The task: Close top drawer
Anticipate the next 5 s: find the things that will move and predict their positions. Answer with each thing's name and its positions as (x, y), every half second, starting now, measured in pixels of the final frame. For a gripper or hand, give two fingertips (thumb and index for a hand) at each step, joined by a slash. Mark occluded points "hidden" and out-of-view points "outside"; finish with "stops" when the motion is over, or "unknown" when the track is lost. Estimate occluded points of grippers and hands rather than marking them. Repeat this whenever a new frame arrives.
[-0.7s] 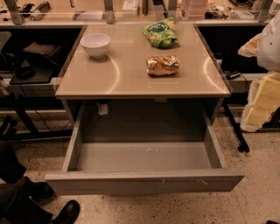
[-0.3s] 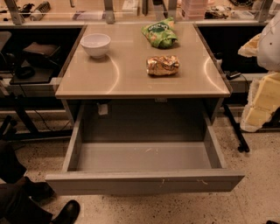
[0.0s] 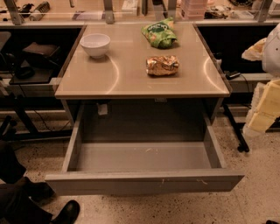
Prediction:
robot gripper with yellow fingers: (242, 56)/(247, 134) (262, 77)/(269, 157) outside outside outside outside (232, 178)/(247, 222) (218, 190)/(231, 222) (203, 196)/(217, 222) (181, 203)/(193, 222) (169, 197)/(182, 222)

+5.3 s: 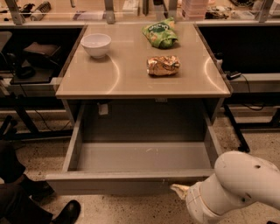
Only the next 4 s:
grey top drawer: (144, 145) (144, 141) (144, 136) (144, 131) (143, 125) (143, 121) (143, 115) (143, 110) (143, 107)
robot gripper with yellow fingers: (170, 186)/(182, 222) (171, 179)/(184, 222) (169, 172)/(182, 222) (166, 165)/(178, 220) (162, 158)/(175, 217) (158, 149)/(166, 194) (155, 139)/(160, 183) (155, 130)/(158, 180) (151, 122)/(152, 170)
human hand: outside outside outside outside outside (4, 127)/(7, 130) (6, 122)/(10, 126) (4, 116)/(7, 121) (3, 112)/(5, 116)

